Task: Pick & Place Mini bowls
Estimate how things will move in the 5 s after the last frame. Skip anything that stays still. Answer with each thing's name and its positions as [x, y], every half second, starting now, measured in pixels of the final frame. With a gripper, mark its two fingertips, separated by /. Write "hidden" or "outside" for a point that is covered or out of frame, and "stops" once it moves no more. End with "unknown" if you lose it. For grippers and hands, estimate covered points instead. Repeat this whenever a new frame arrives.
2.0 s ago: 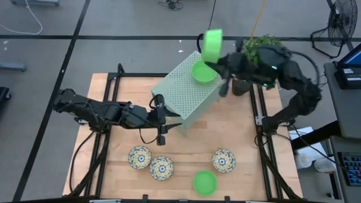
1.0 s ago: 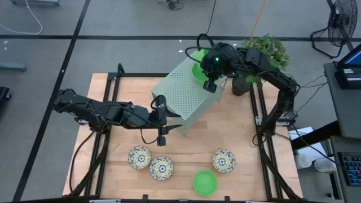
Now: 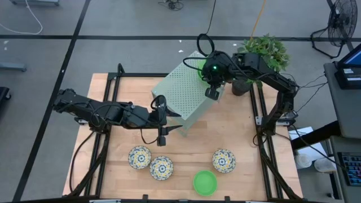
green plastic bowl: [205, 183] [205, 183] [205, 183] [205, 183] [205, 183] [205, 183] [205, 183] [204, 181] [202, 171] [200, 162] [201, 151]
robot's right gripper: [206, 81]/[206, 81] [204, 82]/[206, 78] [202, 82]/[204, 76] [202, 111]/[202, 104] [207, 154]/[206, 146] [207, 173]/[206, 166] [207, 179]/[205, 172] [205, 174]/[203, 168] [204, 173]/[202, 167] [200, 153]/[199, 149] [204, 142]/[204, 139]

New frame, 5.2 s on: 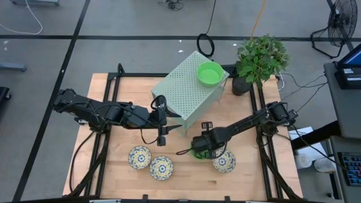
robot's right gripper: [205, 140]/[205, 136] [210, 137]/[210, 134] [208, 138]/[208, 136] [207, 141]/[207, 136] [208, 139]/[207, 136] [208, 133]/[208, 129] [208, 135]/[208, 131] stops

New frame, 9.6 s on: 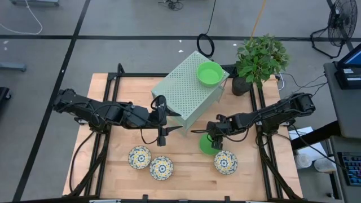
green plastic bowl: [210, 144] [210, 144] [212, 144] [212, 145] [211, 146] [212, 146] [213, 146] [211, 147] [208, 121] [204, 78] [209, 65]
robot's right gripper: [210, 137]/[211, 132] [211, 137]/[212, 133] [211, 135]/[211, 135] [210, 136]/[211, 135] [210, 138]/[211, 135] [211, 138]/[212, 136] [212, 137]/[212, 137] [210, 136]/[210, 136] [209, 110]/[209, 110] [208, 64]/[208, 64] [216, 56]/[216, 56]

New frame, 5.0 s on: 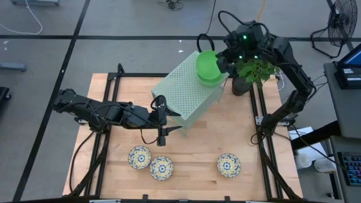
robot's right gripper: [216, 56]/[216, 56] [221, 60]/[221, 60] [217, 63]/[217, 63] [213, 65]/[215, 63] [211, 61]/[213, 58] [201, 78]/[201, 78] [198, 72]/[198, 72] [211, 116]/[211, 116] [231, 145]/[231, 145] [233, 158]/[233, 153] [230, 156]/[230, 150]

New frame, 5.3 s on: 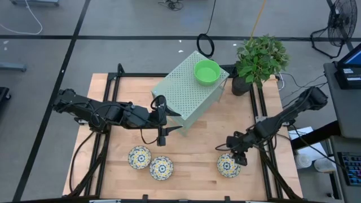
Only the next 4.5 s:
yellow bowl with patterned interior: [229, 165] [230, 164] [229, 169] [222, 149] [214, 130] [208, 114] [208, 109] [206, 102] [194, 94] [183, 92]
robot's left gripper: [182, 115]/[183, 126] [182, 115]/[183, 126] [182, 115]/[183, 126] [182, 115]/[183, 126] [184, 114]/[184, 125] [190, 112]/[191, 123] [194, 105]/[198, 114] [193, 98]/[197, 105] [184, 92]/[184, 92] [166, 76]/[167, 76]
robot's right gripper: [232, 159]/[231, 153] [231, 158]/[231, 156] [225, 161]/[225, 161] [217, 159]/[217, 159] [210, 125]/[210, 125] [217, 104]/[217, 104] [218, 99]/[218, 99] [217, 100]/[217, 100] [206, 107]/[209, 103] [203, 123]/[208, 116]

